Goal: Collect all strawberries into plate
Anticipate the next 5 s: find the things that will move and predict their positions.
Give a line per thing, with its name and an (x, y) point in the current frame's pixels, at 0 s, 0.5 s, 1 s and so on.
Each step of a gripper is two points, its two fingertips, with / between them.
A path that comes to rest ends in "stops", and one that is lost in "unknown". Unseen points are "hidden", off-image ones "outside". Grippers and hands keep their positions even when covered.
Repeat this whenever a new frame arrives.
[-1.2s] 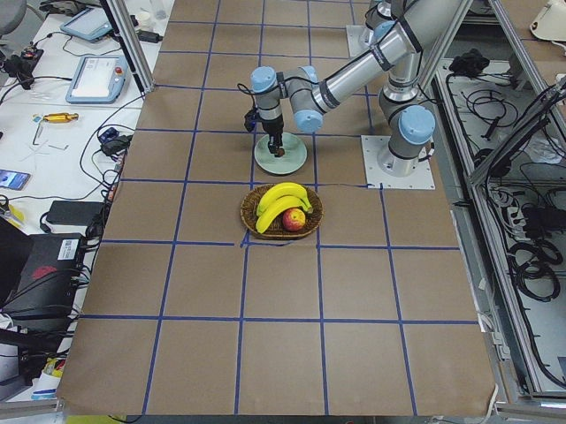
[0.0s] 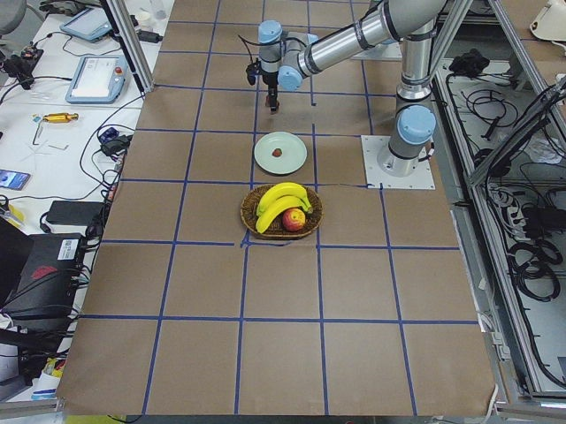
red strawberry: (274, 109) (274, 109) (273, 111) (271, 114) (270, 118) (271, 125) (275, 134) (279, 143) stops
robot's left gripper: (274, 112)/(273, 98) (276, 112)/(276, 98) (276, 114)/(276, 102) (274, 110)/(274, 105) (268, 116)/(268, 110) (282, 143)/(282, 138) (279, 142)/(279, 130) (267, 115)/(267, 101) (263, 102)/(262, 88) (262, 99)/(260, 86) (270, 104)/(268, 95)

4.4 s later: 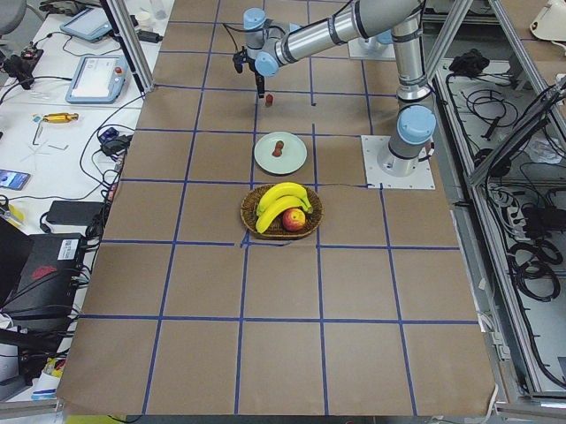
red strawberry: (269, 100) (268, 99) (268, 98) (271, 110) (277, 135) (283, 158) (285, 164) stops
robot's left gripper: (262, 98)/(260, 85) (268, 104)/(267, 93) (271, 104)/(270, 99) (265, 103)/(265, 98) (276, 131)/(278, 126) (286, 165)/(288, 160) (286, 165)/(287, 159) (272, 156)/(276, 140) (249, 110)/(254, 92) (245, 71)/(250, 54) (254, 67)/(257, 49)

